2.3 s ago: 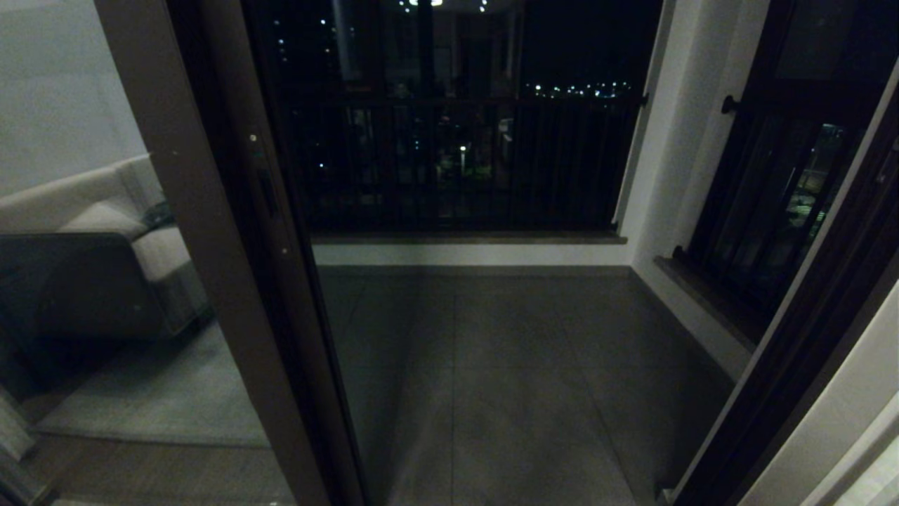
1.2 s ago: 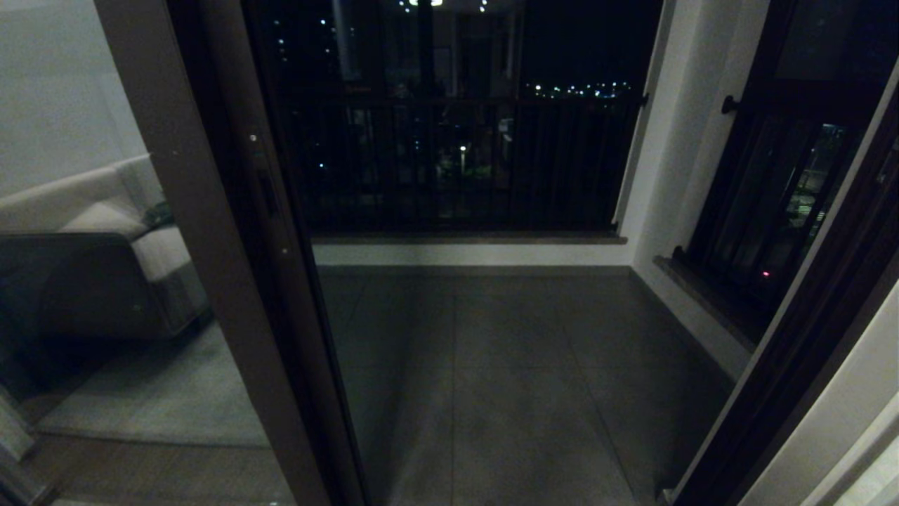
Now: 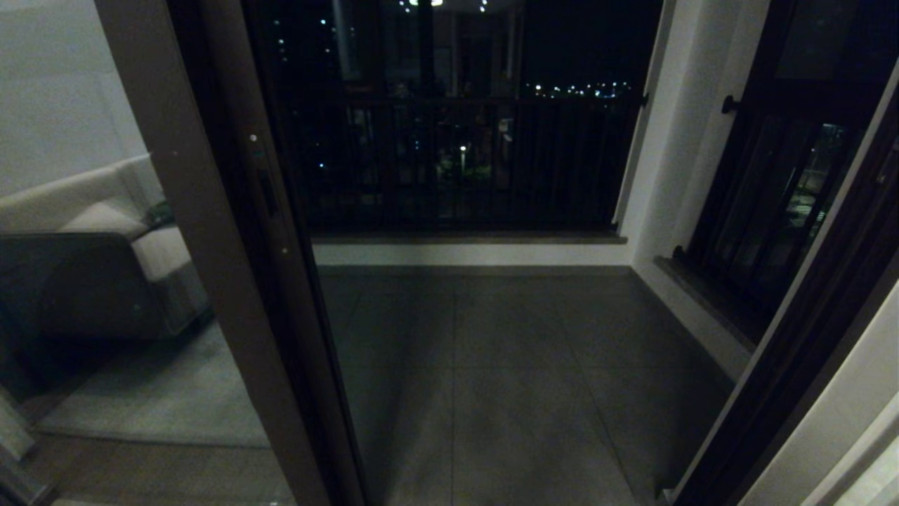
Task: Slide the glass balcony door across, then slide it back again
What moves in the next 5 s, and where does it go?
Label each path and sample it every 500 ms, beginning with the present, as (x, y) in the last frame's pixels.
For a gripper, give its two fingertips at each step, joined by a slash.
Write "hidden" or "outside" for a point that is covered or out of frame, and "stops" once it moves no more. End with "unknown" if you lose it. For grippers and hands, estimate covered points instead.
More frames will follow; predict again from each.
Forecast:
left gripper: outside (32, 200)/(29, 189) (218, 206)/(215, 198) (315, 203)/(311, 196) (317, 200)/(313, 193) (321, 201)/(318, 194) (331, 202)/(328, 195) (335, 201)/(331, 194) (339, 203)/(335, 196) (341, 200)/(338, 193) (345, 197)/(342, 190)

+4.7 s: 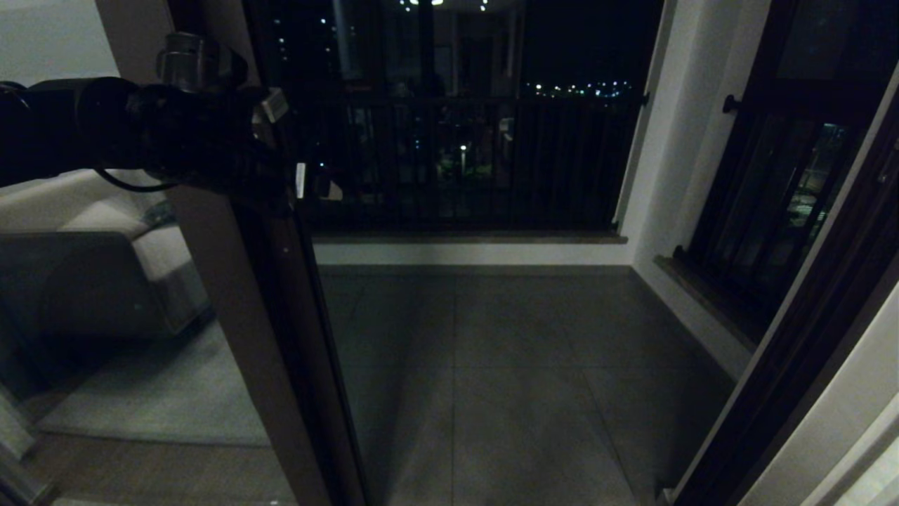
sliding glass door: (278, 245) (281, 245) (286, 245) (291, 245) (296, 245) (303, 245) (308, 244) (315, 244) (322, 243) (330, 242) (339, 242)
left gripper: (341, 197)/(339, 190) (347, 197)/(344, 190) (357, 198)/(354, 191) (367, 199)/(364, 192) (378, 200)/(375, 193) (392, 201)/(389, 194) (403, 201)/(400, 194) (417, 203)/(414, 196) (431, 204)/(428, 197) (452, 206)/(450, 199) (471, 214)/(468, 207)

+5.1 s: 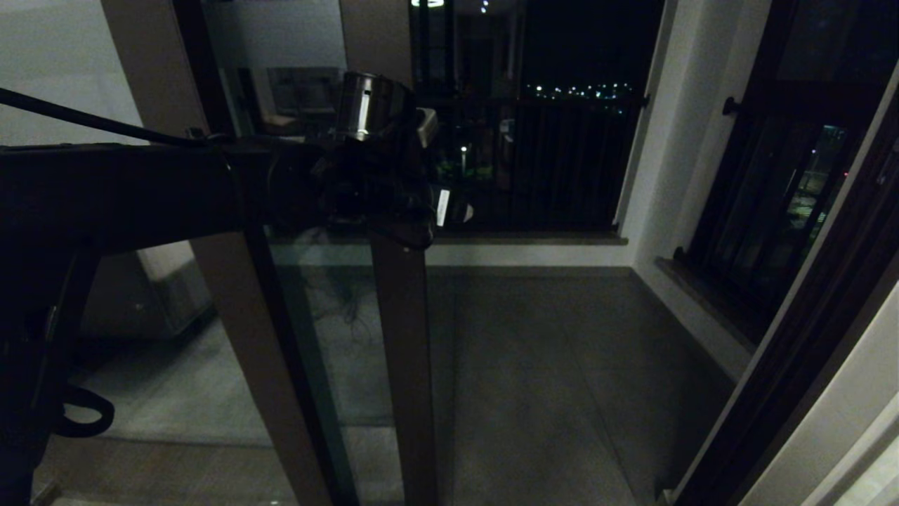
sliding glass door: (340, 242) (346, 240) (350, 240) (353, 239) (358, 239) (364, 239) (367, 239) (370, 239) (374, 239) (380, 239) (382, 239)
left gripper: (473, 215)/(471, 208) (487, 216)/(485, 209) (495, 220)/(493, 213) (503, 224)/(501, 217) (514, 228)/(513, 221) (531, 231)/(529, 224) (541, 232)/(539, 225) (547, 233)/(545, 226) (557, 237)/(556, 230) (573, 243)/(572, 236) (586, 256)/(585, 249)

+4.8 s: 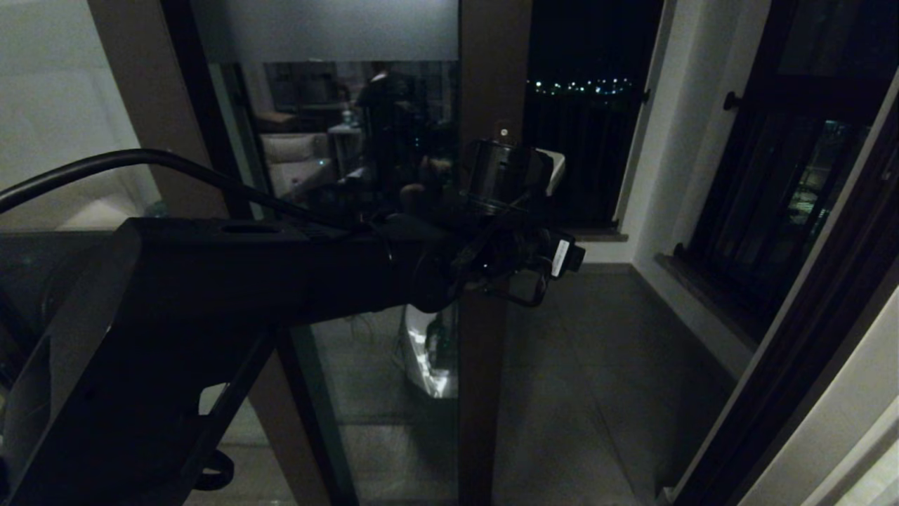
left gripper: (586, 256)/(584, 249) (584, 254)/(583, 247) (542, 231)/(540, 223) (444, 218)/(441, 208) (242, 216)/(237, 204) outside outside outside outside outside outside

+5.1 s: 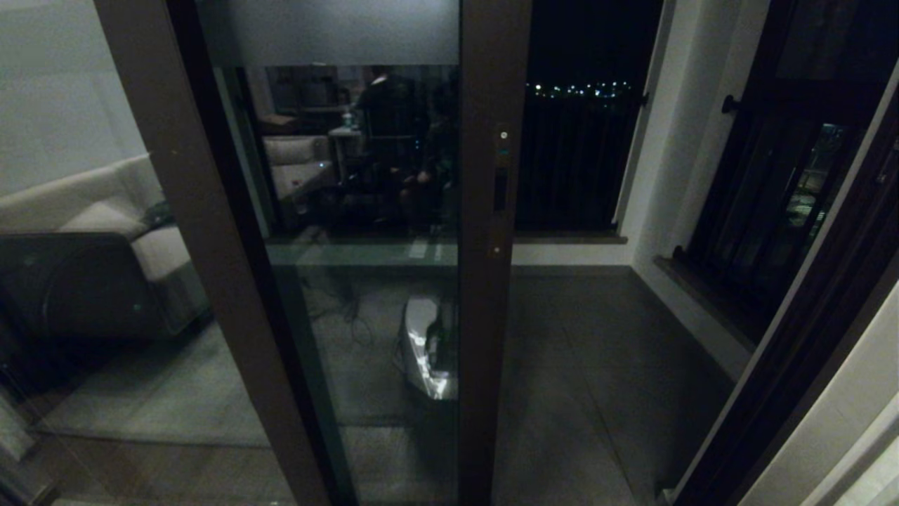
right gripper: outside outside outside (692, 139)/(694, 131) (599, 154)/(600, 146) (521, 188)/(521, 181) (495, 190)/(495, 183) (493, 187)/(493, 180) (499, 183)/(499, 176) stops

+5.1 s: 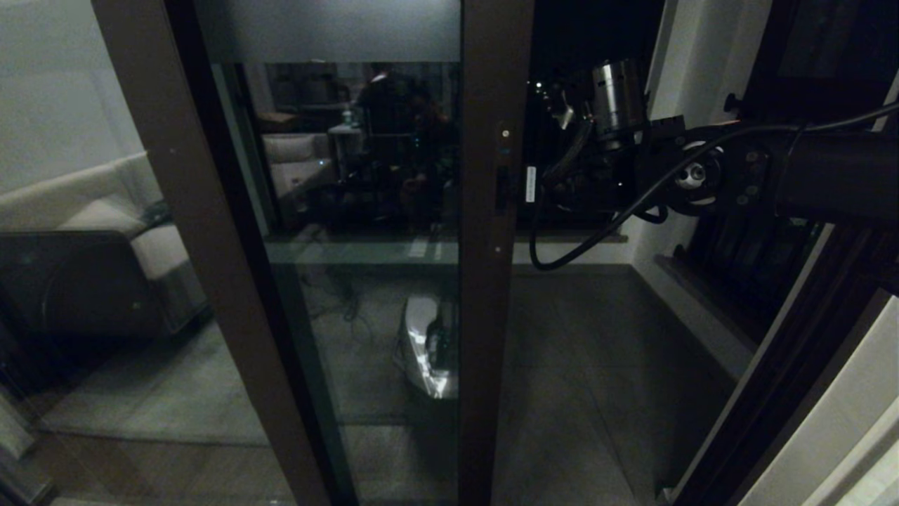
sliding glass door: (382, 239) (384, 239) (386, 239) (391, 239) (400, 239) (408, 239) (414, 239) (422, 239) (430, 239) (436, 239) (442, 239)
right gripper: (503, 187)/(503, 180) (506, 188)/(506, 181) (509, 189)/(509, 182) (519, 188)/(519, 181) (539, 185)/(539, 178) (556, 185)/(556, 178) (568, 185)/(568, 178) (584, 183)/(584, 176) (602, 182)/(602, 175) (616, 184)/(616, 177) (625, 186)/(625, 179)

